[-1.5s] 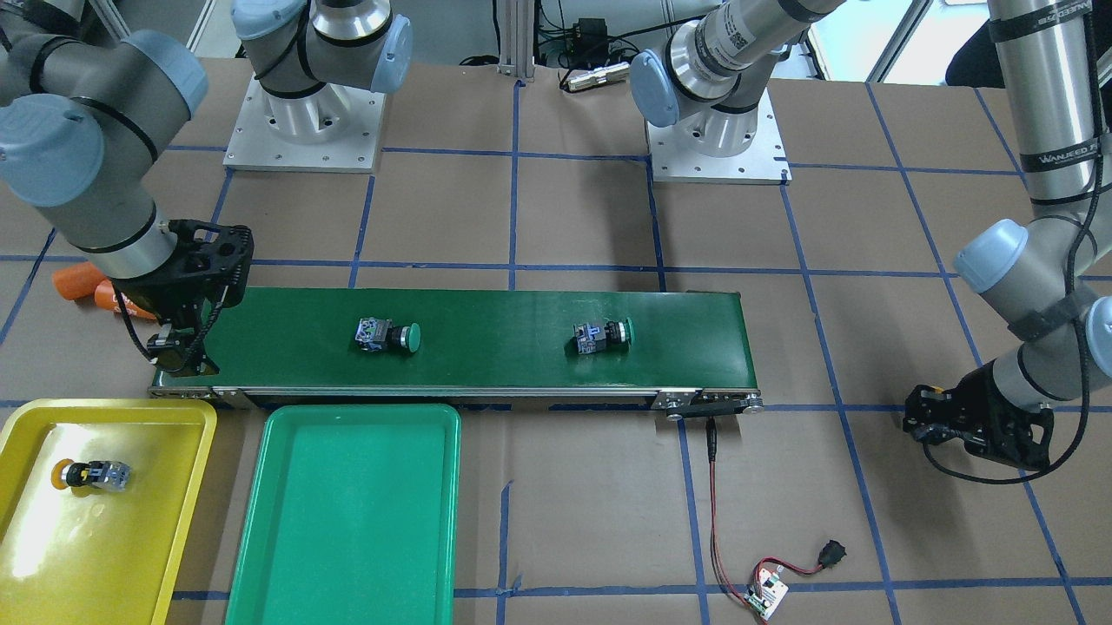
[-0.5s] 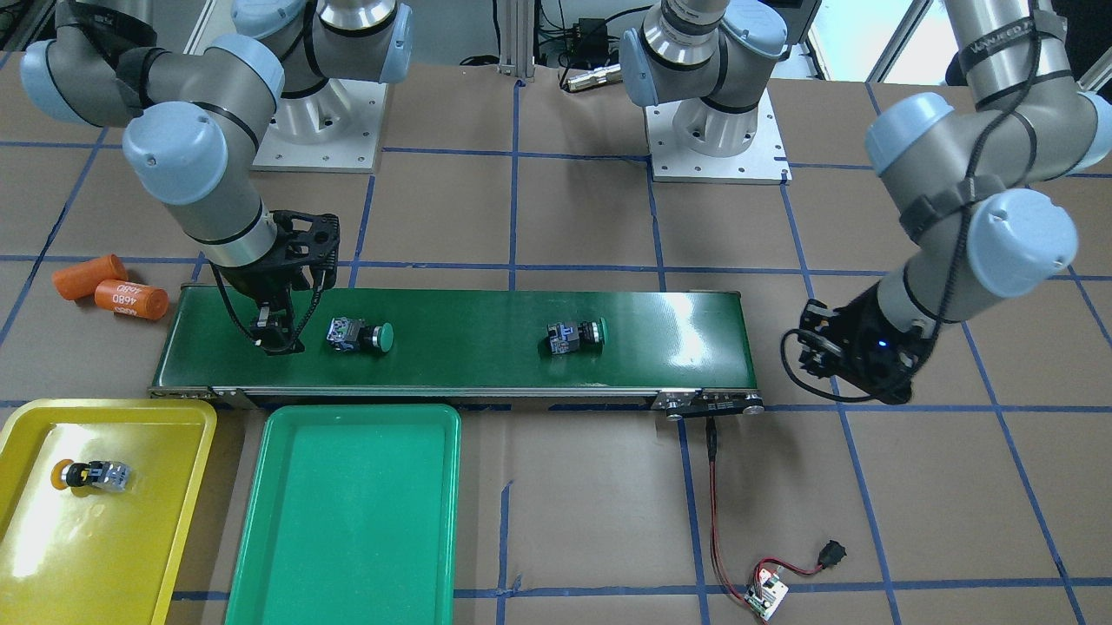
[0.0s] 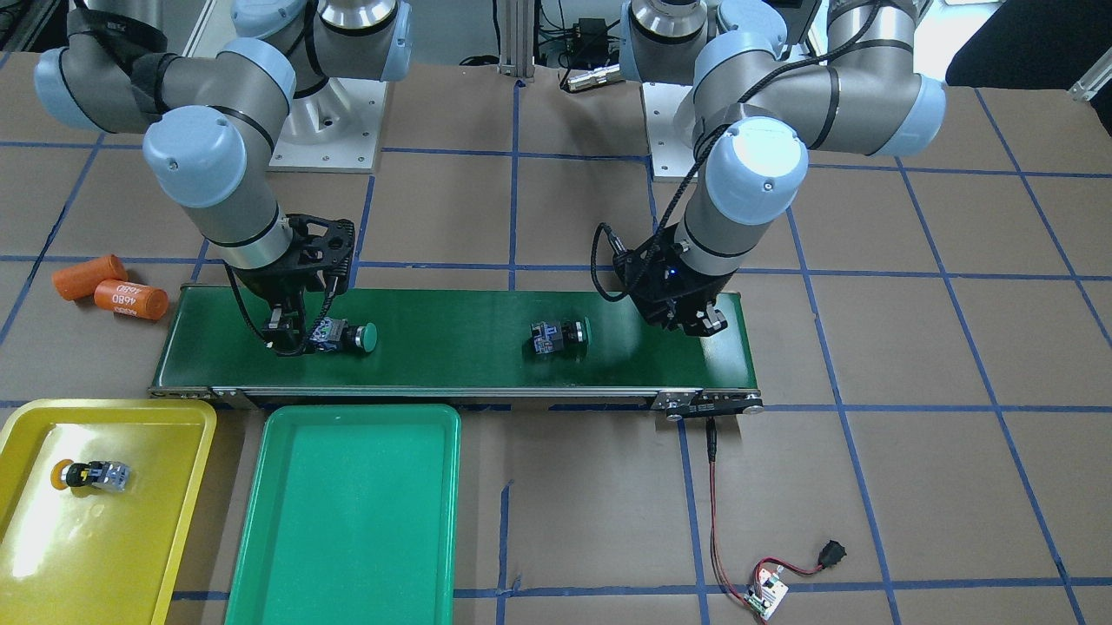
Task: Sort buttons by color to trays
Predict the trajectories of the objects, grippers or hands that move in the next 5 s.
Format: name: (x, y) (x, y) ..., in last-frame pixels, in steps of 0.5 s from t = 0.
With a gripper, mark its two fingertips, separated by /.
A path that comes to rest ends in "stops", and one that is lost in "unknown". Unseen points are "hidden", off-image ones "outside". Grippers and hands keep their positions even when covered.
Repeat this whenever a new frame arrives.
green push button: (344, 337) (331, 338) (319, 340) (312, 368) (312, 419) (311, 467) stops
green push button: (561, 337) (547, 336) (533, 335) (518, 335) (504, 335) (489, 335) (474, 335) (460, 335) (445, 334) (431, 334) (416, 333)
yellow push button: hidden hidden (669, 337) (661, 337) (645, 338) (630, 339) (615, 339) (601, 338) (586, 338) (572, 337) (557, 337)
robot's left gripper: (676, 324)/(663, 304) (663, 342)/(659, 322) (659, 355)/(654, 324) (686, 373)/(675, 314) (763, 348)/(719, 286) (778, 275)/(707, 234) (752, 233)/(673, 218) (751, 193)/(670, 182) (792, 197)/(708, 190) (799, 198)/(716, 196) (797, 199)/(714, 197)
robot's right gripper: (320, 290)/(311, 346) (325, 296)/(316, 352) (318, 317)/(313, 346) (294, 362)/(288, 389) (292, 440)/(286, 469) (304, 419)/(294, 485) (282, 361)/(273, 428) (287, 308)/(278, 367) (296, 295)/(288, 352) stops

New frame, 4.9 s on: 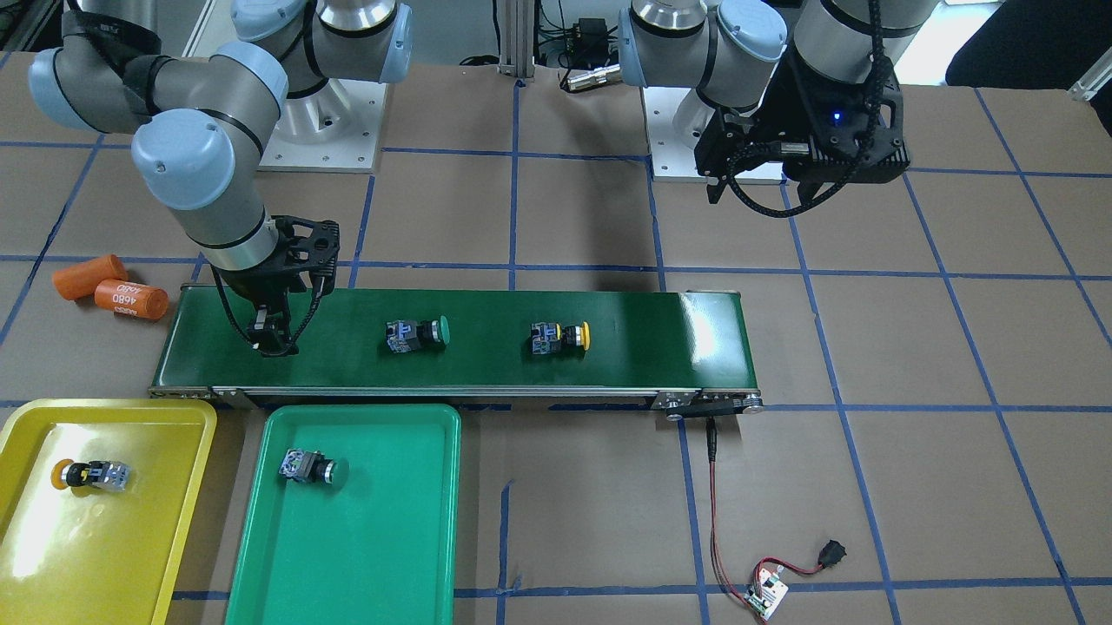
green push button: (419, 333) (404, 333) (388, 333) (374, 333) (361, 332) (348, 332) (332, 378) (334, 411) (344, 434) stops
yellow push button: (559, 337) (545, 337) (530, 337) (516, 337) (501, 337) (486, 337) (472, 337) (456, 337) (441, 337) (427, 336) (413, 336)
robot's left gripper: (797, 199)/(714, 197) (797, 198)/(714, 196) (797, 196)/(715, 194) (801, 188)/(717, 185) (805, 183)/(721, 181) (809, 175)/(723, 173) (804, 186)/(719, 184) stops
robot's right gripper: (303, 291)/(295, 348) (317, 293)/(308, 348) (334, 294)/(324, 349) (340, 296)/(330, 351) (344, 300)/(336, 352) (340, 321)/(336, 342) (323, 360)/(318, 381) (321, 430)/(316, 454) (324, 416)/(315, 463) (314, 335)/(304, 398) (331, 286)/(326, 343)

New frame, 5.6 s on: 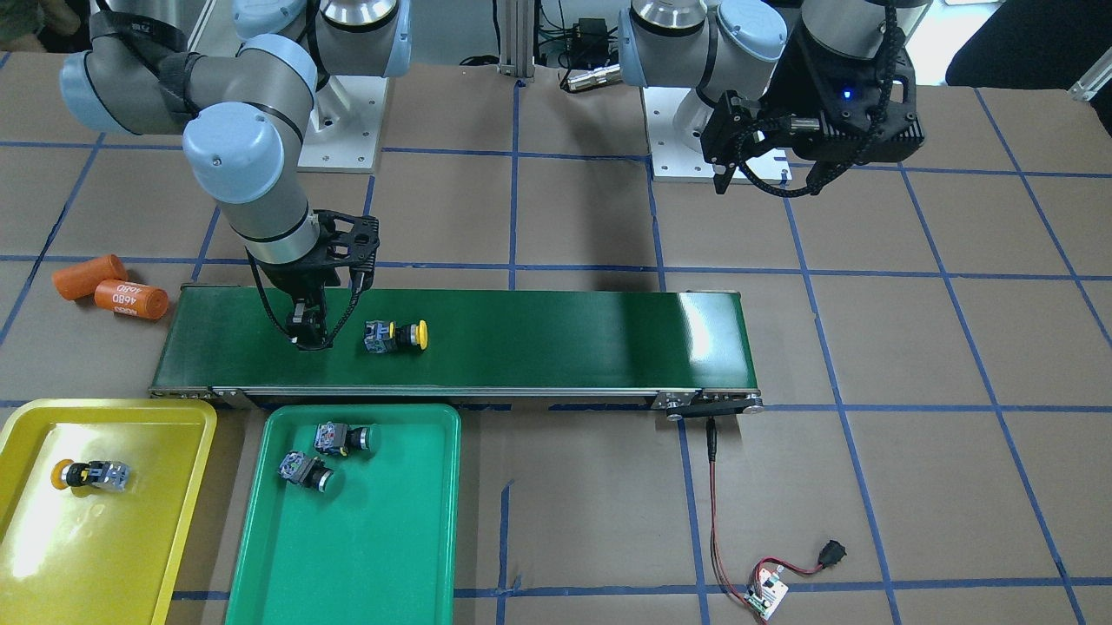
yellow push button: (396, 335) (382, 335) (368, 335) (356, 331) (291, 368) (206, 420) (172, 457) (150, 489) stops
robot's right gripper: (337, 285)/(329, 341) (341, 289)/(332, 345) (345, 298)/(336, 352) (342, 316)/(337, 346) (311, 339)/(306, 360) (199, 399)/(185, 423) (131, 457)/(113, 481) (125, 437)/(81, 490) (177, 315)/(96, 370) (286, 218)/(193, 242) (303, 195)/(211, 198)

